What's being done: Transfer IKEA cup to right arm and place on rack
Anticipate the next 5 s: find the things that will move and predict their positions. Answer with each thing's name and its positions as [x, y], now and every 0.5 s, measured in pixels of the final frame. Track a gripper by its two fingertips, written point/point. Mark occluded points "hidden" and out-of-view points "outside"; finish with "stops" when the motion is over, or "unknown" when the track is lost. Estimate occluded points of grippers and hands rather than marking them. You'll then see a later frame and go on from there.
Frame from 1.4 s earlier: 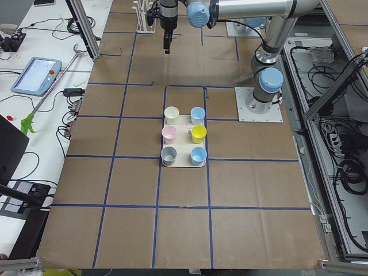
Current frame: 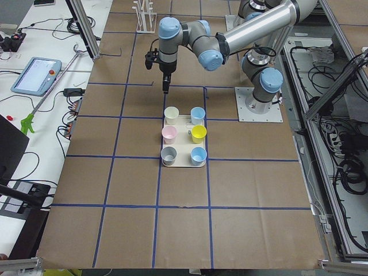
cream plastic cup: [171, 116] [171, 116] [171, 116] [171, 116] [171, 117] [170, 115] [163, 101] [157, 87] [145, 70] [131, 50] [130, 35]
robot's left gripper: [167, 93]/[169, 80] [168, 107]/[169, 94] [171, 113]/[173, 100] [174, 116]/[174, 103] [173, 116]/[173, 106] [172, 111]/[172, 110] [167, 103]/[167, 102] [159, 80]/[159, 80] [147, 63]/[147, 63] [133, 40]/[133, 39] [136, 31]/[136, 30]
robot's right gripper: outside outside [183, 1]/outside [181, 3]/outside [178, 3]/outside outside outside [164, 1]/[173, 9] [168, 4]/[176, 14] [168, 0]/[175, 11] outside/[174, 10]

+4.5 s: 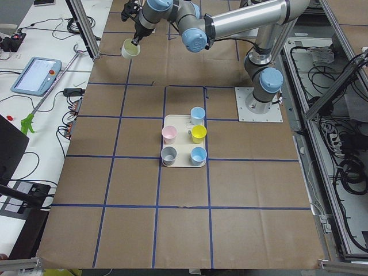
cream plastic cup: [131, 49] [130, 35] [137, 31] [141, 28] [144, 24] [148, 20] stops
robot's left gripper: [133, 39]/[133, 39] [136, 30]/[136, 30] [145, 30]/[145, 30] [149, 23]/[149, 23] [155, 19]/[155, 18] stops
robot's right gripper: [168, 0]/[175, 11] outside/[174, 11] [164, 4]/[171, 15] [161, 6]/[169, 17] [159, 7]/[166, 18] [154, 6]/[162, 17] [149, 7]/[158, 19] [146, 8]/[156, 20] [145, 12]/[155, 23] [144, 14]/[154, 25] [145, 16]/[152, 25]

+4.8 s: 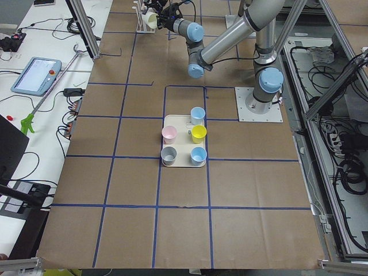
cream plastic cup: [150, 20] [150, 20] [150, 20] [151, 20] [144, 13] [137, 5] [131, 0] [129, 0] [130, 1] [132, 5] [135, 10]
robot's left gripper: [157, 17]/[158, 17] [157, 17]/[158, 17] [154, 20]/[157, 18] [151, 22]/[162, 14] [153, 25]/[164, 16] [148, 34]/[158, 23] [139, 57]/[143, 45] [144, 60]/[146, 48] [163, 53]/[164, 41] [169, 55]/[170, 43] [169, 66]/[170, 53]
robot's right gripper: [144, 15]/[153, 25] [144, 17]/[151, 25] [144, 17]/[151, 25] [144, 17]/[151, 25] [139, 12]/[146, 20] [130, 0]/[134, 5] outside outside outside [129, 3]/outside [130, 6]/outside

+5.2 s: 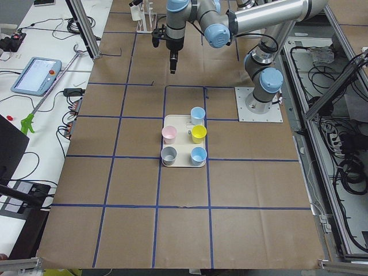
light blue plastic cup: [198, 116] [198, 116] [198, 116] [198, 116] [198, 116] [198, 116] [197, 116] [193, 115] [179, 103] [164, 90] [147, 71]
robot's left gripper: [173, 74]/[174, 61] [193, 94]/[193, 80] [200, 100]/[199, 86] [198, 108]/[198, 95] [201, 116]/[201, 103] [202, 116]/[201, 104] [201, 112]/[201, 110] [195, 111]/[195, 110] [182, 99]/[182, 99] [166, 86]/[166, 85] [141, 62]/[141, 62]
robot's right gripper: [130, 5]/outside [129, 1]/outside outside outside/[139, 2] outside/[147, 5] outside/[150, 8] outside/[150, 9] [146, 10]/[157, 19] [152, 21]/[165, 27] stops

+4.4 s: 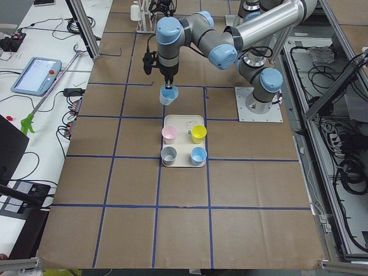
light blue plastic cup: [168, 95] [152, 76] [135, 57] [122, 40] [130, 34] [137, 27] [141, 25] [143, 25] stops
robot's left gripper: [170, 89]/[170, 88] [147, 69]/[148, 68] [128, 46]/[129, 46] [129, 38]/[129, 38] [136, 32]/[136, 32] [146, 25]/[146, 25] [150, 24]/[150, 24] stops
robot's right gripper: [152, 21]/[165, 26] [152, 21]/[164, 26] [152, 21]/[164, 26] [151, 19]/[163, 25] [144, 11]/[154, 20] [144, 7]/[153, 18] [145, 8]/[154, 20] [144, 9]/[153, 21] [141, 14]/[150, 25] [138, 17]/[147, 29] [138, 19]/[147, 30]

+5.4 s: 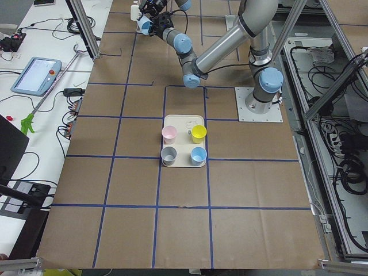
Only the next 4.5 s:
light blue plastic cup: [145, 25] [145, 24] [145, 24] [142, 21] [138, 17] [133, 8] hidden hidden hidden hidden
robot's left gripper: [151, 24]/[152, 23] [149, 24]/[152, 22] [145, 27]/[156, 21] [140, 33]/[153, 24] [132, 43]/[144, 33] [121, 59]/[129, 47] [138, 65]/[143, 54] [164, 54]/[167, 43] [172, 49]/[172, 36] [172, 50]/[172, 38]
robot's right gripper: [139, 21]/[146, 29] [139, 21]/[145, 29] [139, 21]/[145, 29] [138, 20]/[144, 28] [132, 12]/[137, 19] outside/[127, 0] outside outside outside outside

